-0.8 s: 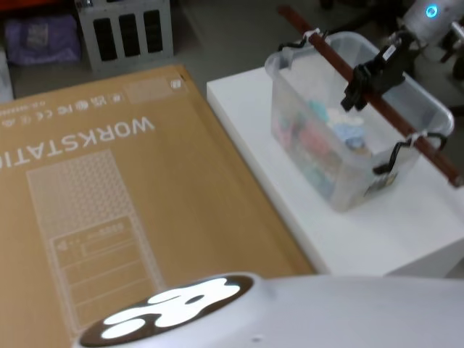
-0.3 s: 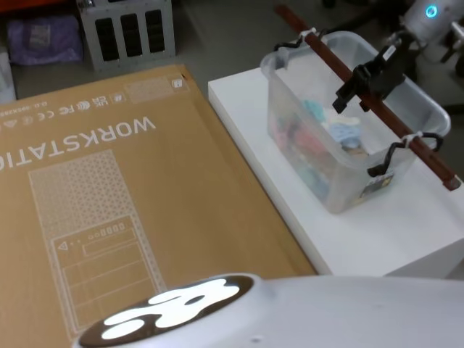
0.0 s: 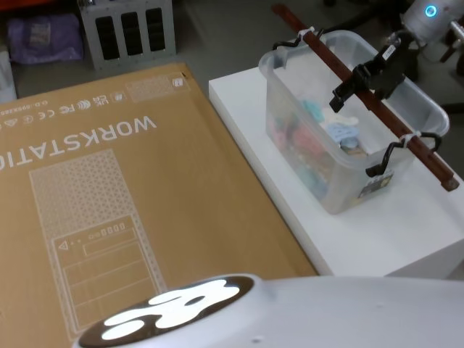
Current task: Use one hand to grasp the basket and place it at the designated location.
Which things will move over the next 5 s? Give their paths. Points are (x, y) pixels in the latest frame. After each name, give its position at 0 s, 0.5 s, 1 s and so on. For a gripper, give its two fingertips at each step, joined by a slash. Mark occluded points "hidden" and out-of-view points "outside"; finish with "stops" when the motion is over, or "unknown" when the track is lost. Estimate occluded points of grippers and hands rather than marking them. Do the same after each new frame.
clear plastic basket with wooden handle: (350, 118) (350, 118) (346, 120) (342, 123) (341, 123) (341, 123) (341, 123) (341, 123) (344, 124) stops
black robot gripper: (335, 109)/(368, 107) (335, 109)/(368, 107) (331, 112)/(365, 108) (325, 107)/(360, 99) (328, 104)/(360, 94) (326, 93)/(362, 80) (326, 93)/(362, 81) (325, 88)/(361, 76) (320, 60)/(352, 48) (314, 32)/(343, 20) (312, 15)/(337, 3)

